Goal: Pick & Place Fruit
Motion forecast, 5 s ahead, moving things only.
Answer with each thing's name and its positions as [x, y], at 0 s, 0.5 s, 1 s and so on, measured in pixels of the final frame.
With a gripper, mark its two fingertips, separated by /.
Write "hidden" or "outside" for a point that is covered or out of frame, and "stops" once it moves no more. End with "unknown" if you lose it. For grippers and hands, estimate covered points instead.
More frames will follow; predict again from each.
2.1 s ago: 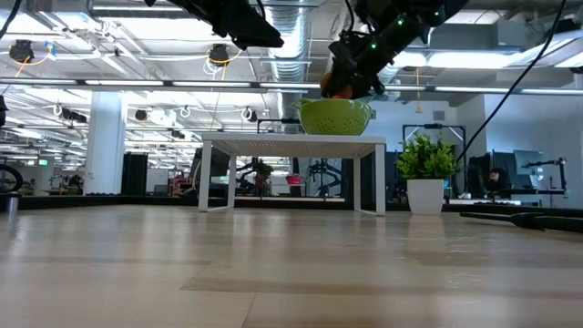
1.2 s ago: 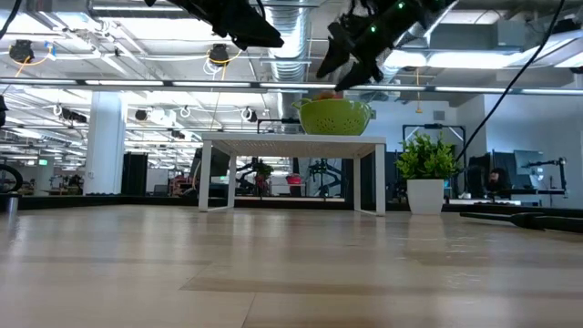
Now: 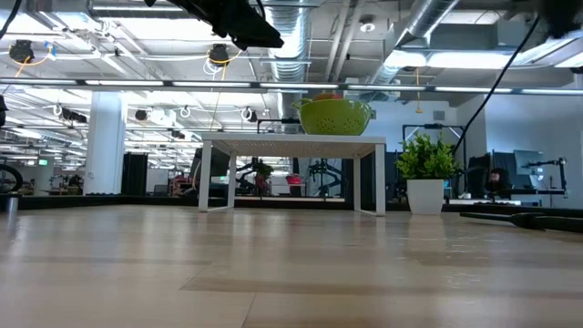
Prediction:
orange mango: hidden hidden hidden hidden hidden hidden [511, 114] [353, 79] [320, 49] [344, 60] [345, 72]
robot's left gripper: [282, 45]/[278, 39] [283, 44]/[279, 38] [284, 43]/[280, 37] [284, 43]/[280, 37] [284, 43]/[280, 37] [284, 43]/[280, 37] [285, 41]/[281, 35] [286, 38]/[283, 32] [288, 35]/[285, 29] [290, 31]/[287, 25] [291, 29]/[289, 23]
robot's right gripper: outside/[547, 39] outside outside outside outside outside [486, 108]/[472, 157] [323, 67]/[323, 99] [304, 43]/[306, 62] [334, 65]/[340, 76] [333, 87]/[341, 95]

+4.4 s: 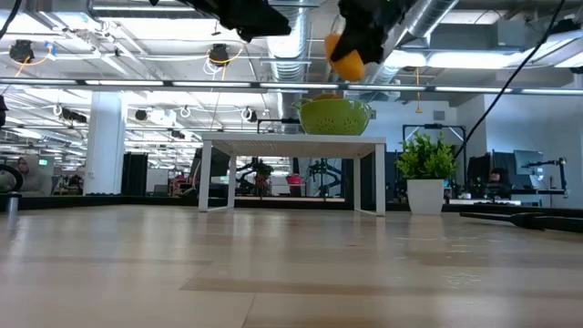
orange mango: [344, 57] [345, 70] [345, 82] [346, 87] stops
robot's left gripper: [290, 32]/[287, 26] [291, 30]/[288, 23] [292, 27]/[289, 21] [293, 25]/[291, 19] [294, 23]/[292, 16] [295, 21]/[293, 15] [295, 20]/[293, 14] [296, 18]/[294, 12] [299, 11]/[297, 4] [300, 5]/outside outside
robot's right gripper: [331, 59]/[336, 71] [334, 81]/[343, 90] [331, 92]/[340, 100] [333, 92]/[343, 102] [330, 90]/[344, 103] [327, 54]/[341, 72] outside/[339, 15] outside/[404, 5] [517, 58]/[519, 71] [579, 145]/outside outside

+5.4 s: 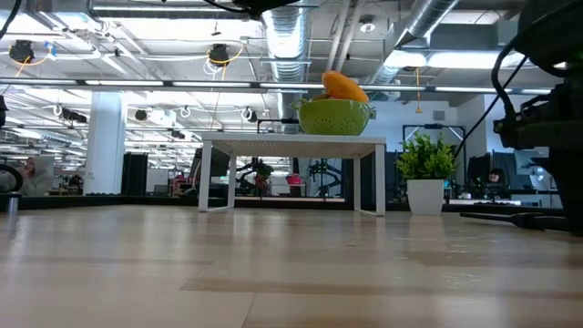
black knife: [534, 221] [527, 222] [520, 215] [513, 207] [430, 105] [366, 20] [350, 4] [308, 2] [284, 5] [284, 5] [286, 12]
robot's left gripper: outside outside outside outside [296, 13]/[294, 3] outside outside outside outside outside outside
robot's right gripper: [579, 236]/outside [581, 234]/outside [580, 234]/outside [579, 234]/outside [417, 130]/[422, 140] outside outside outside outside stops

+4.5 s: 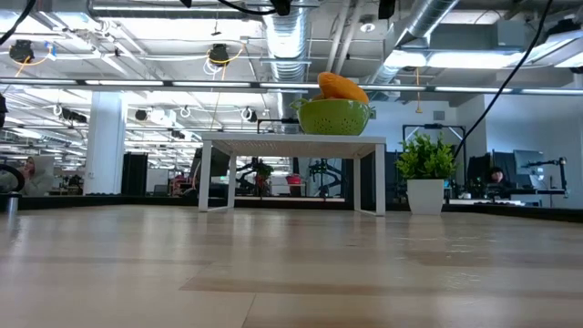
black knife: [284, 5] [286, 12] [287, 19] [289, 26] [270, 76] [262, 109] [259, 127] [257, 131] stops
robot's left gripper: outside outside outside [294, 34]/[296, 26] [263, 83]/[268, 78] [263, 119]/[269, 114] [259, 132]/[265, 127] [261, 138]/[271, 130] [260, 76]/[267, 63] outside outside
robot's right gripper: outside outside outside [403, 36]/[417, 62] [420, 75]/[439, 93] [418, 86]/[438, 102] [417, 85]/[437, 101] [417, 84]/[437, 100] [397, 61]/[415, 81] outside [350, 6]/[351, 9]

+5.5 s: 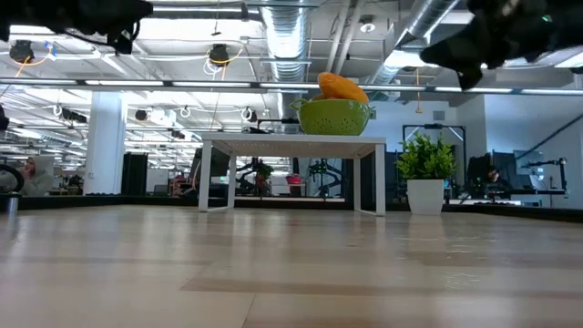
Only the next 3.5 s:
robot's left gripper: [155, 10]/[155, 10] [158, 60]/[158, 60] [159, 103]/[159, 102] [160, 101]/[160, 101] [160, 100]/[160, 100] [161, 99]/[160, 99] stops
robot's right gripper: [415, 56]/[415, 56] [453, 74]/[453, 75] [452, 97]/[452, 97] stops

